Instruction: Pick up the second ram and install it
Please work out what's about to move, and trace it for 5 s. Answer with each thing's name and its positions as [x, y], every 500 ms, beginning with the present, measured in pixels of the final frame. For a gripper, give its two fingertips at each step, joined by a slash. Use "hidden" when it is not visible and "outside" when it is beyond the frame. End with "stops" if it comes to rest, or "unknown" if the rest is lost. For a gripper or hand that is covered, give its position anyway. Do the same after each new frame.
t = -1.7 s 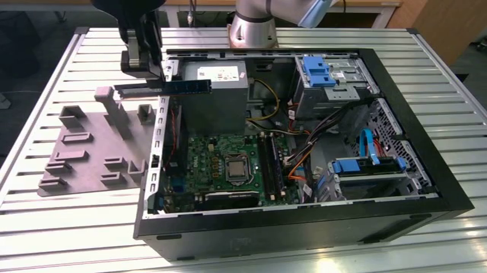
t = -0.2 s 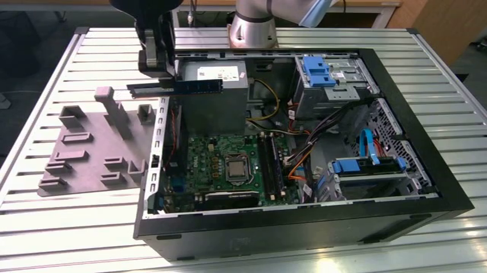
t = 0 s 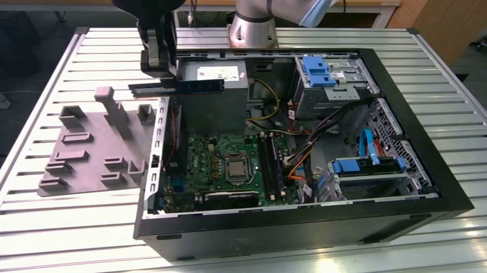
dark blue RAM stick: [177, 88] [180, 88] [184, 88] [188, 88] [192, 88] [198, 87] [202, 87] [205, 87] [210, 87] [214, 87] [218, 87]
gripper: [171, 90]/[171, 90] [175, 90]/[175, 90] [179, 89]/[179, 90] [183, 89]/[183, 90] [188, 89]/[188, 90] [193, 89]/[193, 90] [197, 89]/[197, 89] [201, 89]/[201, 89] [205, 88]/[205, 89] [209, 88]/[209, 89] [213, 88]/[213, 89]

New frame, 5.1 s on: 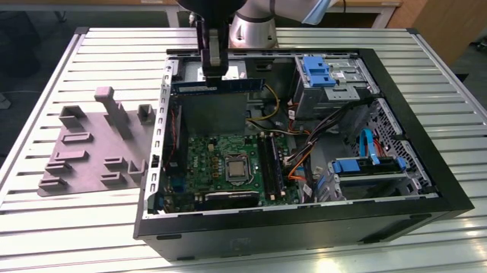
dark blue RAM stick: [218, 87] [223, 87] [227, 87] [230, 87] [232, 88] [233, 88] [234, 89] [235, 89] stops
gripper: [214, 88]/[214, 89] [218, 88]/[218, 89] [222, 88]/[222, 89] [226, 88]/[226, 89] [228, 89]/[228, 89] [229, 89]/[229, 90] [230, 89]/[230, 90] stops

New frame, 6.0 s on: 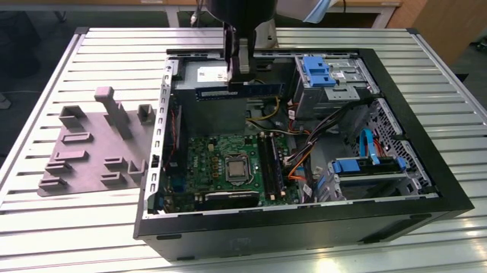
dark blue RAM stick: [240, 93] [241, 93] [241, 95] [242, 96] [243, 97] [243, 99] [243, 100] [243, 102] [243, 103] stops
gripper: [235, 93]/[235, 93] [236, 93]/[237, 94] [237, 95]/[238, 96] [238, 96]/[238, 97] [239, 98]/[239, 99] [239, 100]/[240, 100] [240, 101]/[240, 102] [240, 102]/[240, 103] [240, 104]/[240, 104] stops

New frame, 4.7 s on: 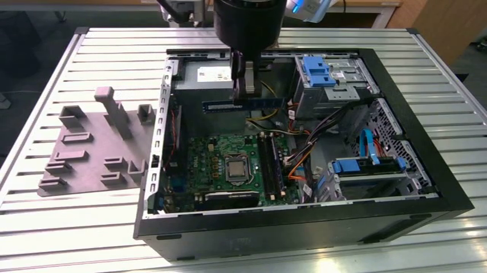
dark blue RAM stick: [243, 105] [243, 107] [244, 110] [244, 111] [244, 113] [244, 116] [244, 118] [244, 119] [244, 121] [244, 123] [245, 125]
gripper: [240, 106]/[240, 107] [240, 108]/[240, 108] [240, 110]/[241, 111] [241, 112]/[241, 113] [241, 114]/[241, 115] [241, 116]/[241, 117] [241, 118]/[241, 119] [242, 120]/[242, 121] [242, 122]/[242, 123] stops

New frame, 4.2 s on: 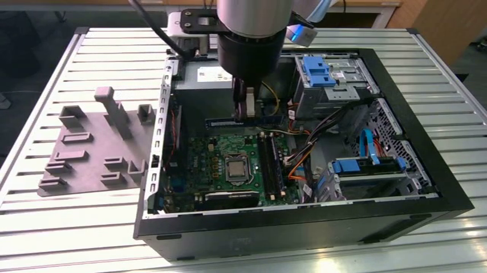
dark blue RAM stick: [244, 122] [245, 124] [245, 126] [245, 128] [245, 130] stops
gripper: [242, 123]/[242, 124] [242, 125]/[242, 125] [242, 127]/[242, 127] [242, 128]/[242, 129] [242, 130]/[242, 131] stops

